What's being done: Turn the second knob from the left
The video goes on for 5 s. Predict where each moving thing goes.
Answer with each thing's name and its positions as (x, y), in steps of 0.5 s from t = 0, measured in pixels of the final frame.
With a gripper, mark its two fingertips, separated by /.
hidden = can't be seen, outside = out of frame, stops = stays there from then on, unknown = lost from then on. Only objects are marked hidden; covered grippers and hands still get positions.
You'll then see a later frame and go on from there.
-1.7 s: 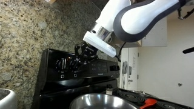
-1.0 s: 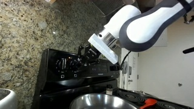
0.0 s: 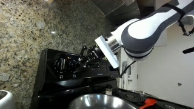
gripper: (79, 67)/(77, 64) (79, 67)/(77, 64) (79, 67)/(77, 64) (79, 68)/(77, 65) (79, 68)/(77, 64) (79, 68)/(77, 64) (79, 68)/(77, 64) (78, 68)/(77, 64) (78, 68)/(76, 64) (78, 68)/(76, 64) (71, 90)/(65, 76)

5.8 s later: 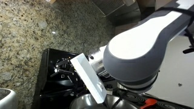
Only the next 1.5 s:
gripper: (66, 94)/(54, 77) (57, 63)/(37, 45) (89, 57)/(75, 49) (106, 52)/(93, 48)

